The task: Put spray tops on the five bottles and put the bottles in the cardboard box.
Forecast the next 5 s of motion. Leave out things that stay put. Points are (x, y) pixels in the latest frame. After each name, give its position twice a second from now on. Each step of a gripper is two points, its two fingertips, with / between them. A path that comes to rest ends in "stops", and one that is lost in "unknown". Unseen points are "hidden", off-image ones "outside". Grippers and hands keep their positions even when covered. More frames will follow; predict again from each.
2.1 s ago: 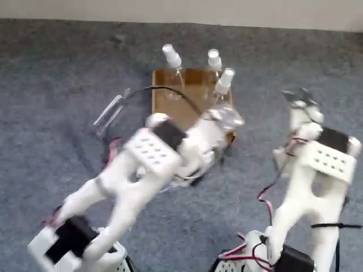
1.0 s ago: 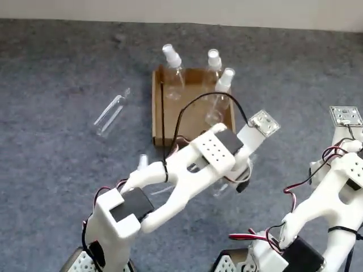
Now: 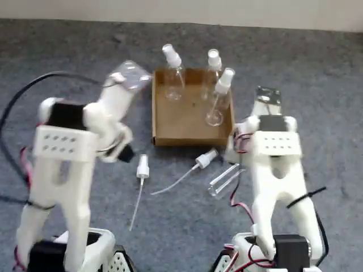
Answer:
clear plastic bottle: (231, 176) hidden hidden (276, 163) (287, 173) (290, 176) (290, 176) (290, 176) (290, 176) hidden hidden
white spray top with tube: (140, 188) (140, 188) (140, 188) (140, 188) (134, 187) (125, 185) (125, 186) (123, 183) (121, 181) (120, 184) (120, 186)
left gripper: (104, 150)/(128, 162) (92, 154)/(117, 164) (81, 158)/(106, 166) (118, 165)/(140, 172) (129, 164)/(147, 171) (132, 166)/(145, 173) (133, 164)/(146, 170) (130, 162)/(143, 168) (126, 162)/(139, 167) (125, 166)/(137, 171) (125, 169)/(138, 174)
right gripper: (230, 164)/(252, 167) (229, 169)/(250, 169) (228, 173)/(249, 170) (265, 176)/(284, 164) (274, 192)/(294, 178) (277, 194)/(297, 181) (277, 195)/(297, 181) (277, 196)/(297, 183) (274, 191)/(294, 178) (266, 176)/(286, 165) (267, 180)/(287, 170)

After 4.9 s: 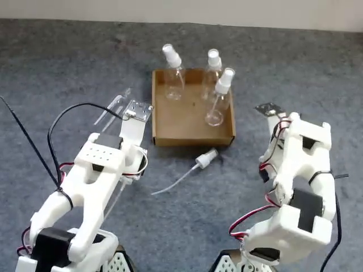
clear plastic bottle: hidden hidden hidden (184, 164) (180, 171) (172, 176) (164, 180) (158, 182) (162, 175) (166, 168) (170, 163)
white spray top with tube: (120, 186) (120, 186) (109, 171) (103, 142) (106, 139) (109, 133) (111, 126) (116, 122) (133, 134) (150, 145) (159, 147)
left gripper: (125, 169)/(138, 174) (125, 168)/(138, 173) (112, 149)/(126, 153) (94, 118)/(111, 117) (90, 111)/(108, 107) (90, 107)/(107, 101) (91, 102)/(107, 95) (94, 101)/(110, 93) (112, 111)/(129, 104) (130, 122)/(147, 116) (136, 129)/(154, 126)
right gripper: (264, 182)/(284, 171) (276, 174)/(296, 167) (238, 148)/(259, 142) (180, 161)/(202, 150) (163, 172)/(184, 159) (155, 177)/(175, 163) (145, 181)/(167, 166) (138, 182)/(160, 167) (142, 175)/(165, 160) (145, 168)/(169, 153) (151, 165)/(173, 146)

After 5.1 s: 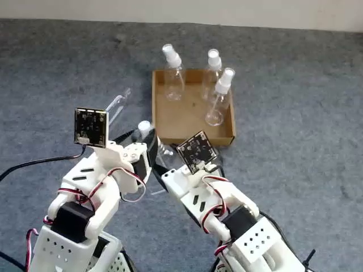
clear plastic bottle: (171, 162) (174, 160) (171, 156) (179, 119) (171, 111) (167, 123) (175, 113) (170, 103) stops
white spray top with tube: (160, 147) (165, 147) (166, 142) (172, 105) (165, 97) (161, 111) (170, 99) (166, 90) stops
left gripper: (137, 130)/(155, 128) (147, 142)/(159, 143) (137, 138)/(155, 137) (122, 137)/(142, 139) (141, 143)/(172, 158) (147, 148)/(171, 158) (137, 141)/(159, 140) (115, 125)/(125, 123) (110, 122)/(118, 120) stops
right gripper: (153, 164)/(174, 145) (160, 162)/(183, 146) (157, 156)/(183, 143) (157, 112)/(181, 100) (150, 104)/(175, 95) (148, 116)/(174, 104) (154, 103)/(181, 90) (151, 89)/(176, 82) (153, 87)/(177, 81) stops

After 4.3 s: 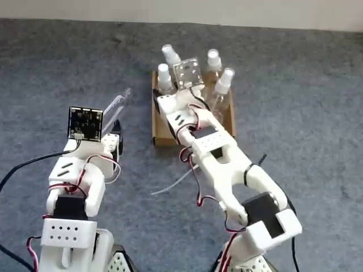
white spray top with tube: (167, 92) (167, 91) (168, 90) (169, 90) (172, 91) (173, 90) (175, 89) hidden (175, 89) stops
left gripper: (110, 122)/(118, 120) (110, 122)/(118, 120) (110, 122)/(118, 120) (110, 122)/(118, 120) (110, 122)/(118, 120) (110, 122)/(118, 120) (110, 122)/(118, 120) (110, 122)/(118, 120) (112, 142)/(122, 144) (159, 152)/(170, 160) (196, 161)/(208, 173)
right gripper: (153, 90)/(177, 83) (154, 88)/(178, 82) (155, 86)/(179, 82) (157, 85)/(181, 82) (160, 86)/(185, 83) (161, 86)/(187, 83) (162, 87)/(188, 83) (164, 78)/(189, 73) (218, 128)/(242, 122) (240, 175)/(257, 174) (258, 213)/(269, 215)

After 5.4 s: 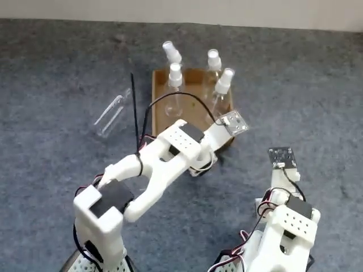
clear plastic bottle: (112, 113) (112, 113) (112, 113) (112, 113) (112, 113) (112, 114) (113, 116) (109, 118) (128, 139) (189, 166) (238, 172)
white spray top with tube: (179, 171) hidden (48, 186) (54, 190) (57, 193) hidden (57, 193) (57, 193) hidden (57, 193) (57, 193)
left gripper: (193, 162)/(202, 172) (116, 158)/(128, 163) (50, 159)/(63, 162) (55, 169)/(69, 173) (54, 162)/(72, 167) (71, 123)/(92, 130) (104, 110)/(123, 121) (104, 120)/(121, 132) (123, 145)/(139, 156) (181, 171)/(194, 184) (233, 170)/(245, 184)
right gripper: (258, 212)/(269, 214) (258, 212)/(269, 214) (251, 215)/(263, 216) (251, 215)/(263, 216) (251, 215)/(263, 216) (251, 215)/(263, 216) (251, 215)/(263, 216) (251, 215)/(263, 216) (267, 219)/(278, 222) (304, 219)/(315, 223) (334, 212)/(345, 219)

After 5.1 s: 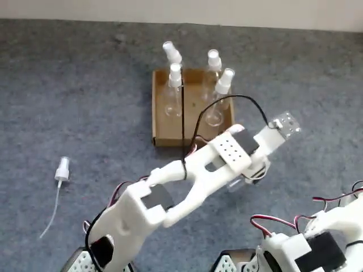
clear plastic bottle: (247, 172) (243, 175) (243, 175) (247, 171) (256, 167) (273, 164) (293, 166) hidden hidden hidden hidden
white spray top with tube: (57, 193) (57, 193) (57, 193) (57, 193) (57, 193) (57, 193) (57, 193) (79, 187) (104, 181) (118, 189) (127, 195)
left gripper: (243, 169)/(255, 183) (235, 172)/(250, 192) (150, 156)/(169, 168) (82, 151)/(105, 158) (55, 153)/(78, 158) (50, 161)/(73, 165) (52, 170)/(74, 177) (79, 167)/(98, 173) (110, 162)/(124, 167) (127, 170)/(140, 176) (138, 176)/(151, 182)
right gripper: (339, 211)/(351, 218) (335, 208)/(347, 215) (278, 175)/(297, 181) (247, 158)/(269, 166) (246, 155)/(267, 162) (261, 161)/(281, 159) (280, 173)/(300, 163) (293, 180)/(312, 171) (305, 186)/(322, 178) stops

